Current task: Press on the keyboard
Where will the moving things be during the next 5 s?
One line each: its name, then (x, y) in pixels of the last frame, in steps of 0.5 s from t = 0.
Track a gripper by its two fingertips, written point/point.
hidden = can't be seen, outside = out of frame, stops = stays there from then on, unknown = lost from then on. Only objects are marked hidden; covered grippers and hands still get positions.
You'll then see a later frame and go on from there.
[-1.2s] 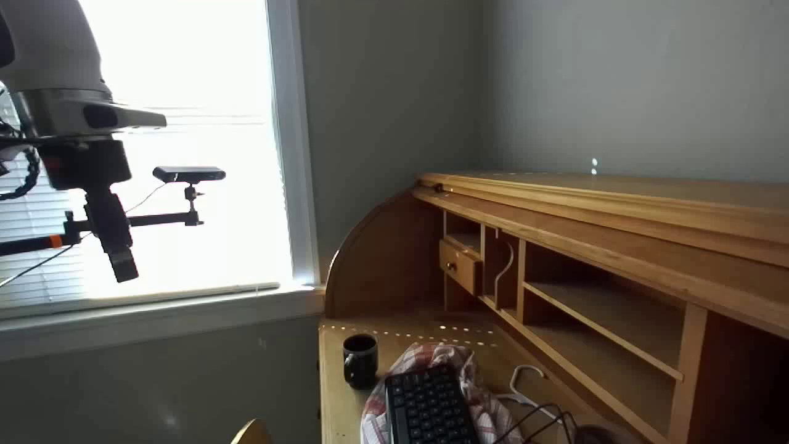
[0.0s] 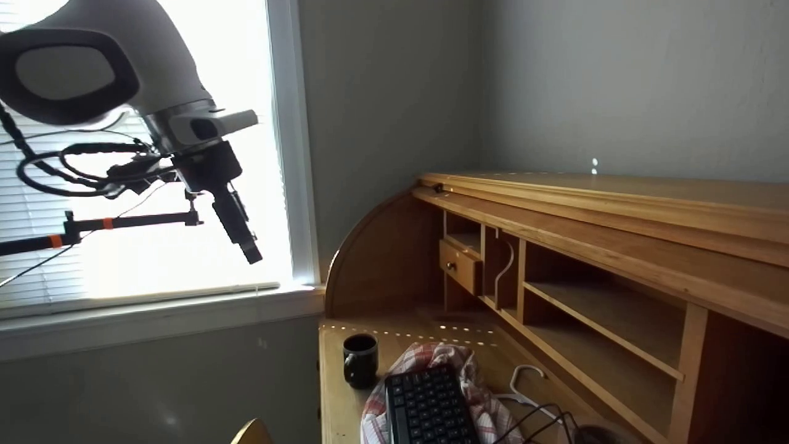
gripper: (257, 262)/(252, 244) (337, 284)/(334, 272) (377, 339)/(377, 339) (395, 381)/(395, 381) (400, 384)/(400, 384) (397, 416)/(397, 415) (391, 433)/(391, 433) (396, 437)/(396, 436) (403, 442)/(403, 441) outside outside

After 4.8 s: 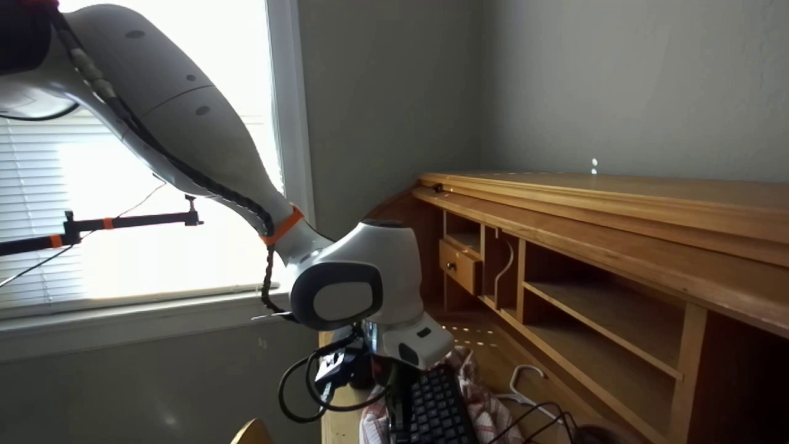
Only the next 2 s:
gripper: outside outside (404, 429)/(404, 428) (406, 396)/(406, 396) (358, 395)/(368, 372)

